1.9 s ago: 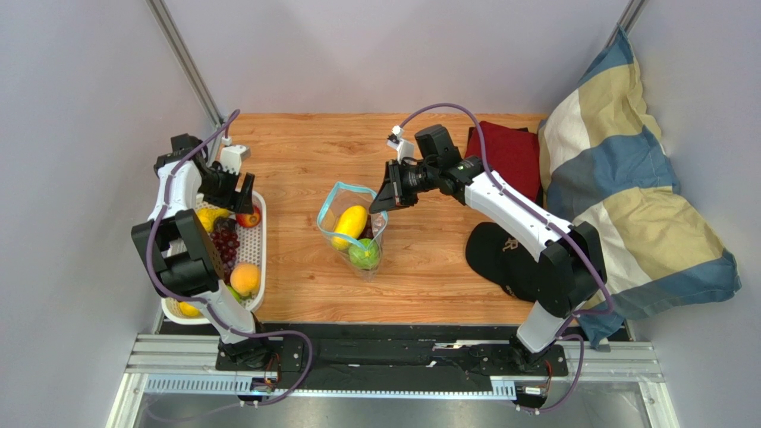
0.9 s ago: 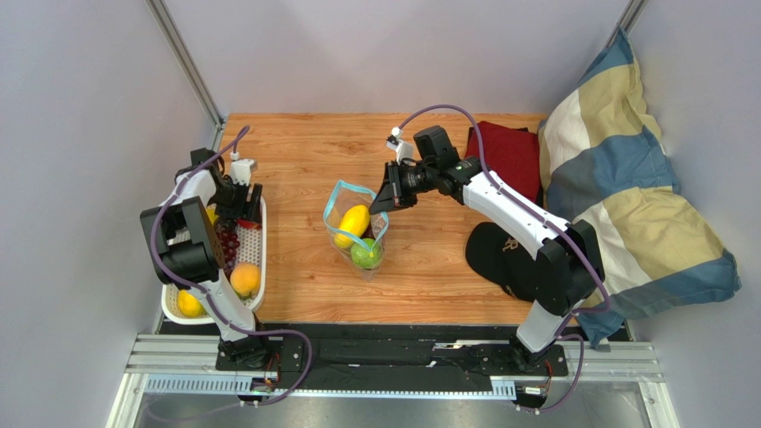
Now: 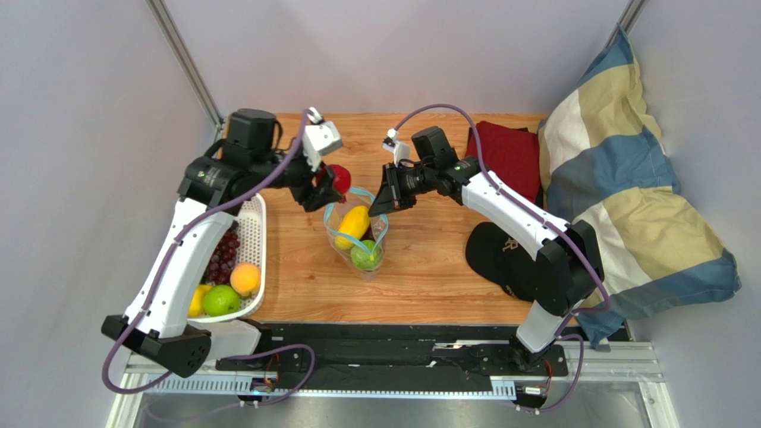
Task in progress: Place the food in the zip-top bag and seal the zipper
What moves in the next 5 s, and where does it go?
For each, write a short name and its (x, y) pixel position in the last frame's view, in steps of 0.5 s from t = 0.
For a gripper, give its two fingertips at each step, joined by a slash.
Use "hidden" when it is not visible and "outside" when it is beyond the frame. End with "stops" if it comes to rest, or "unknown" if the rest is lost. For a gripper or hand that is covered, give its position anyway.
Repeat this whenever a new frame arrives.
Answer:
red apple: (338, 180) (348, 246) (348, 261) (350, 261) (350, 262) (360, 236) (368, 256) stops
yellow mango: (353, 226) (354, 227) (346, 239) (345, 239) (345, 239) (341, 228) (351, 261) stops
green round fruit: (366, 254) (366, 260) (373, 264) (373, 264) (373, 264) (378, 256) stops
dark purple grape bunch: (369, 233) (369, 238) (366, 235) (365, 235) (365, 237) hidden hidden hidden (380, 272) stops
robot's left gripper: (331, 173)/(343, 197) (343, 204)/(353, 238) (335, 222)/(330, 259) (339, 269)/(326, 293) (332, 276)/(329, 280) (350, 250)/(350, 250) (351, 264)/(351, 264) (352, 259)/(352, 259) stops
robot's right gripper: (369, 213)/(369, 213) (370, 218)/(370, 218) (367, 220)/(367, 220) (365, 222)/(365, 222) (365, 223)/(365, 223) (358, 207)/(358, 207) (351, 215)/(355, 208) (388, 207)/(401, 191) (412, 255)/(422, 226) (395, 256)/(400, 232) (396, 243)/(396, 243)

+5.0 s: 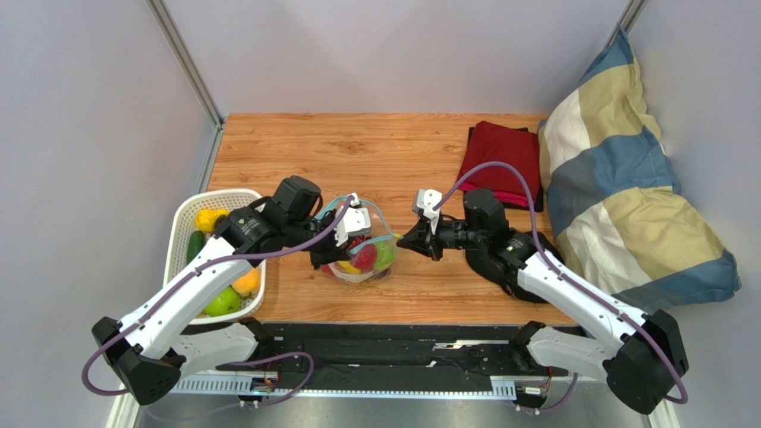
red apple: (364, 254) (363, 257) (361, 256) (362, 258) (362, 263) (354, 257) (354, 257) (358, 255) (364, 247) (370, 235) (366, 235)
yellow mango: (348, 260) (346, 250) (341, 244) (343, 243) (346, 245) (344, 245) (347, 245) (349, 245) (350, 245) (348, 241) (343, 242)
robot's left gripper: (352, 257)/(352, 259) (375, 211)/(377, 238) (398, 222)/(396, 242) (397, 234)/(396, 237) (385, 234)/(385, 234) (374, 228)/(374, 228) (384, 231)/(384, 231) (383, 230)/(383, 230) (359, 221)/(359, 221) (325, 212)/(325, 212) (298, 210)/(298, 210)
robot's right gripper: (396, 243)/(396, 243) (394, 245)/(394, 245) (392, 241)/(392, 241) (394, 240)/(394, 240) (398, 240)/(398, 240) (392, 250)/(397, 225) (382, 244)/(385, 226) (385, 234)/(385, 234) (401, 234)/(401, 234) (415, 227)/(415, 227) (427, 225)/(427, 225)

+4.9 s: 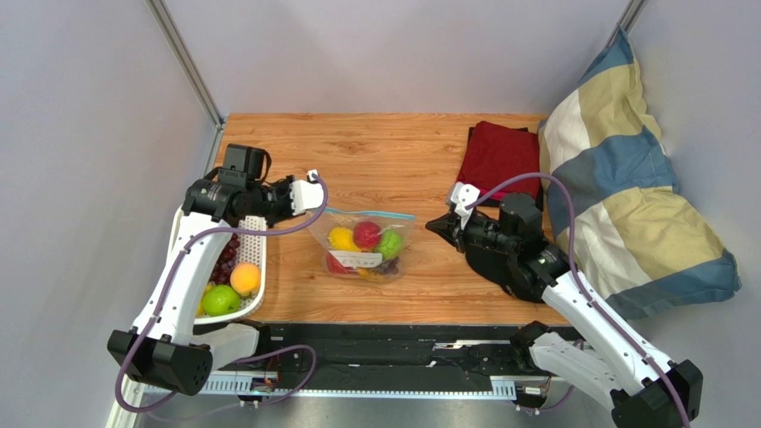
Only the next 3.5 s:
clear zip-top bag with blue zipper: (363, 245) (354, 250) (350, 253) (353, 255) (371, 270) (380, 247) (384, 238) (386, 235)
red apple: (367, 234) (360, 239) (355, 243) (363, 249) (383, 263) (388, 232) (393, 222) (395, 218)
yellow mango: (345, 240) (337, 248) (332, 254) (337, 254) (353, 271) (362, 253) (366, 239) (369, 231)
green round fruit: (389, 244) (378, 243) (373, 243) (380, 248) (401, 274) (407, 252) (409, 240) (410, 236)
dark purple grape bunch: (385, 265) (372, 267) (364, 268) (367, 270) (394, 301) (407, 280) (410, 267) (411, 259)
bright red round fruit: (338, 262) (327, 270) (322, 275) (327, 273) (345, 298) (359, 278) (362, 263) (364, 253)
orange lumpy food piece: (365, 264) (355, 267) (350, 270) (353, 271) (374, 296) (386, 272) (390, 258) (391, 251)
robot's left gripper: (302, 210)/(302, 210) (304, 219)/(304, 219) (307, 225)/(307, 225) (308, 229)/(308, 229) (323, 225)/(323, 225) (338, 202)/(338, 202) (319, 175)/(339, 197) (299, 185)/(324, 204)
robot's right gripper: (426, 225)/(426, 225) (422, 231)/(428, 217) (390, 252)/(393, 214) (398, 235)/(398, 235) (414, 243)/(414, 243) (415, 208)/(415, 208) (414, 201)/(430, 178) (450, 208)/(475, 197)

